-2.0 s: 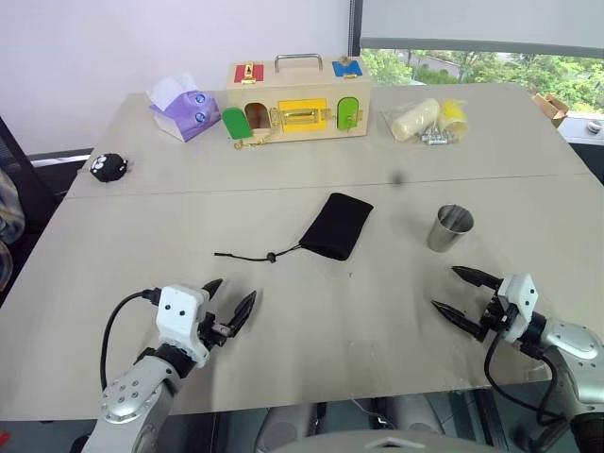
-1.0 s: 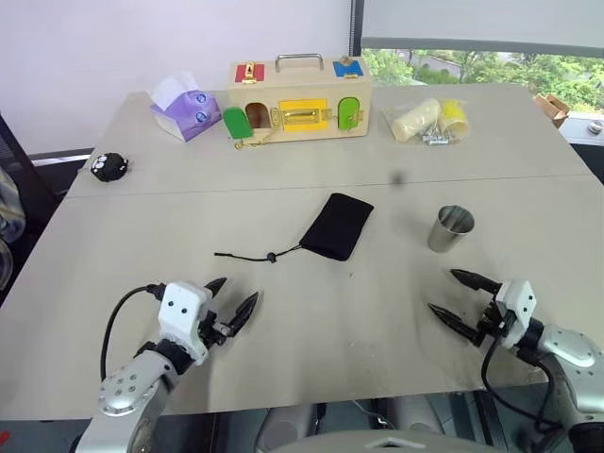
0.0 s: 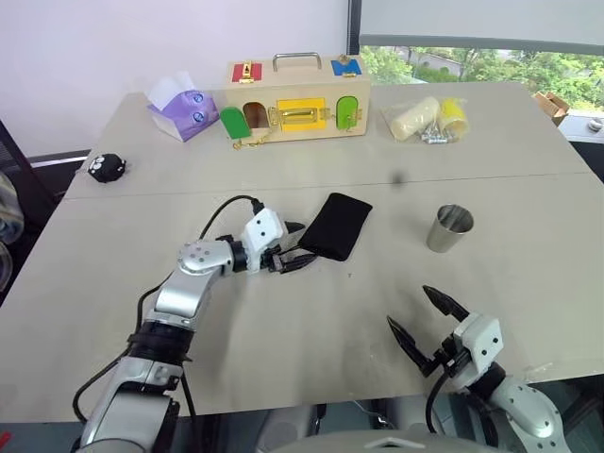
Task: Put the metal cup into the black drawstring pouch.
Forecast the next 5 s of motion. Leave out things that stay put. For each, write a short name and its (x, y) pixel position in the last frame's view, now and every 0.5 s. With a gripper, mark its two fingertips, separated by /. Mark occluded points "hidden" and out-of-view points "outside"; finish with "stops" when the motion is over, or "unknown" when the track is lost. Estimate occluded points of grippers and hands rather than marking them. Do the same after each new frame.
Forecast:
black drawstring pouch: (337, 226) (349, 233) (342, 225) (322, 201) (326, 203) (352, 212) (349, 209) (345, 196) (336, 186) (334, 185) (335, 180)
metal cup: (450, 228) (450, 228) (450, 228) (454, 231) (453, 239) (390, 232) (361, 238) (353, 229) (374, 204) (362, 193) (366, 183)
left gripper: (306, 226)/(318, 255) (321, 230)/(326, 249) (311, 225)/(313, 230) (297, 199)/(300, 202) (308, 196)/(311, 200) (334, 208)/(336, 212) (339, 204)/(340, 208) (345, 201)/(347, 205) (350, 197)/(352, 201) (347, 195)/(349, 199) (349, 188)/(351, 191)
right gripper: (386, 315)/(422, 286) (388, 309)/(426, 280) (404, 280)/(441, 245) (433, 236)/(461, 201) (442, 248)/(451, 243) (380, 249)/(387, 243) (352, 250)/(359, 245) (342, 237)/(348, 235) (361, 203)/(366, 201) (349, 197)/(354, 194) (350, 188)/(356, 184)

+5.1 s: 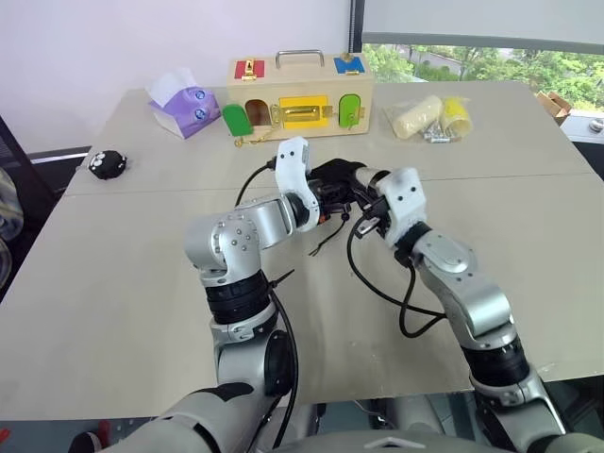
black drawstring pouch: (335, 179) (340, 176) (338, 191) (333, 164) (332, 149) (328, 147) (316, 142) (317, 129) (328, 118) (334, 118) (335, 137)
metal cup: (367, 181) (365, 174) (354, 204) (358, 181) (361, 170) (364, 165) (355, 161) (356, 153) (367, 145) (374, 146) (370, 155)
left gripper: (350, 186)/(352, 190) (355, 187)/(357, 191) (359, 182)/(361, 186) (362, 176)/(364, 180) (362, 168)/(364, 172) (352, 158)/(354, 162) (347, 161)/(349, 165) (348, 159)/(350, 162) (349, 150)/(351, 153) (350, 147)/(353, 151) (343, 142)/(347, 145)
right gripper: (351, 186)/(357, 182) (356, 191)/(361, 187) (330, 212)/(336, 209) (343, 192)/(347, 188) (346, 183)/(351, 179) (348, 177)/(353, 173) (346, 177)/(350, 173) (346, 167)/(351, 164) (351, 155)/(356, 152) (356, 156)/(361, 153) (354, 168)/(360, 164)

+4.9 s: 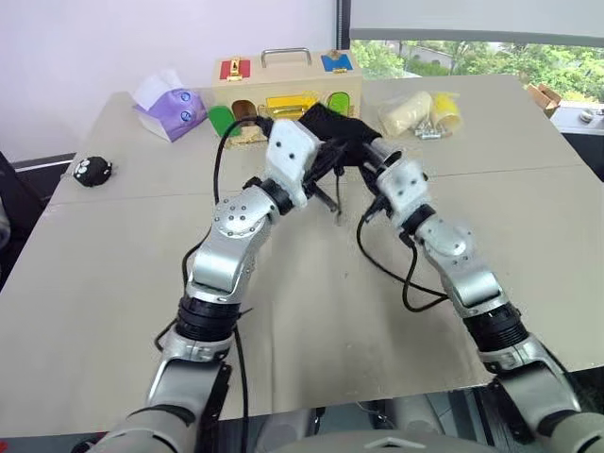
black drawstring pouch: (339, 133) (321, 151) (318, 160) (321, 170) (311, 175) (308, 179) (308, 167) (308, 168) (308, 177) (318, 176) (331, 174)
metal cup: (377, 151) (343, 169) (336, 173) (350, 178) (341, 188) (336, 184) (334, 176) (338, 175) (328, 180) (331, 180) (341, 181)
left gripper: (343, 143)/(347, 145) (342, 141)/(345, 143) (352, 167)/(355, 171) (347, 168)/(350, 172) (333, 160)/(336, 163) (333, 170)/(336, 173) (344, 173)/(347, 177) (340, 180)/(343, 184) stops
right gripper: (359, 163)/(364, 160) (335, 187)/(341, 182) (330, 196)/(335, 193) (333, 207)/(355, 174) (330, 227)/(347, 177) (334, 207)/(341, 195) (337, 198)/(341, 194) (343, 190)/(346, 186) (328, 201)/(332, 197) (327, 202)/(338, 191) (335, 203)/(354, 182)

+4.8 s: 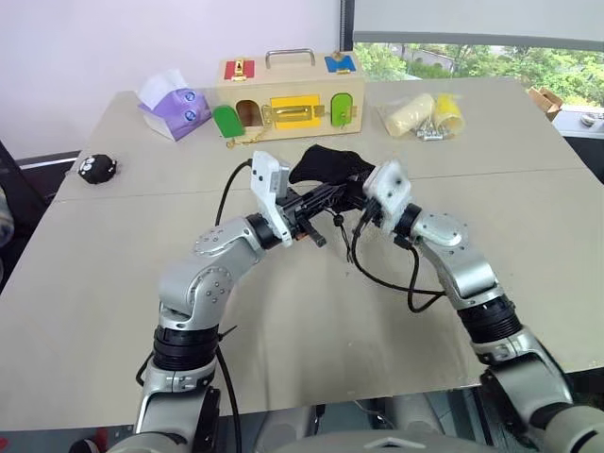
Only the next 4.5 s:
black drawstring pouch: (330, 172) (331, 178) (332, 183) (331, 186) (336, 178) (345, 170) (338, 182) (329, 192) (353, 197) (353, 210)
metal cup: (343, 179) (340, 184) (337, 188) (334, 190) (333, 190) hidden (342, 186) hidden hidden hidden
left gripper: (343, 185)/(344, 189) (336, 180)/(338, 183) (329, 174)/(331, 178) (324, 170)/(326, 174) (324, 163)/(336, 170) (325, 133)/(353, 148) (324, 97)/(349, 115) (338, 126)/(345, 132) (329, 163)/(341, 173) (286, 187)/(309, 202)
right gripper: (340, 195)/(360, 174) (327, 214)/(346, 194) (314, 233)/(333, 214) (318, 234)/(331, 222) (347, 153)/(351, 147) (351, 54)/(355, 47) (324, 53)/(329, 44) (319, 50)/(324, 42) outside (341, 13)/(365, 0)

